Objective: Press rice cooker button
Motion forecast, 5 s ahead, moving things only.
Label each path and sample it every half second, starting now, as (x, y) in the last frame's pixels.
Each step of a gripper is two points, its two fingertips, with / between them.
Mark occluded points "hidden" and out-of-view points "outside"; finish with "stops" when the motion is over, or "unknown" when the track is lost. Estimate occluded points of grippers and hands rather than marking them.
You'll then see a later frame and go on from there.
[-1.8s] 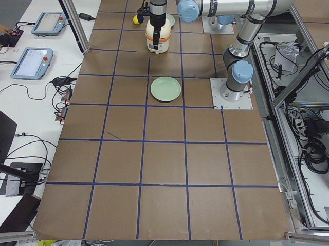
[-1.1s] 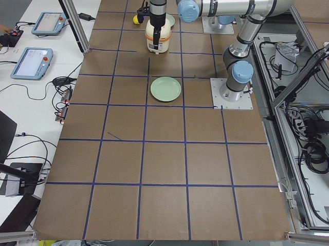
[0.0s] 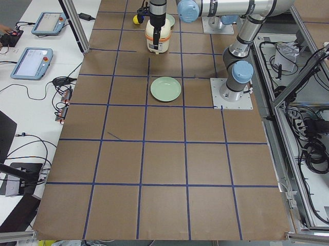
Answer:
robot's right gripper: (153, 4)/outside (156, 10)/(156, 10) (157, 13)/(157, 13) (158, 15)/(158, 15) stops

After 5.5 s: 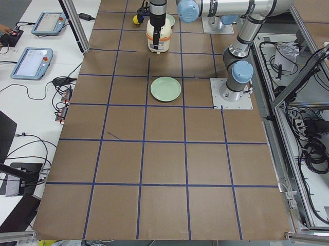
robot's right gripper: (156, 17)/(156, 17) (156, 17)/(156, 17) (156, 16)/(156, 16) (157, 17)/(157, 17) (157, 17)/(157, 17) (157, 17)/(157, 17) (158, 17)/(158, 16) (159, 17)/(159, 17) (159, 17)/(159, 17) (158, 16)/(158, 15) (150, 5)/(151, 2)

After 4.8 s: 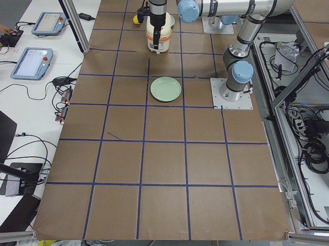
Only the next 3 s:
robot's right gripper: (154, 10)/(154, 9) outside outside outside outside outside outside

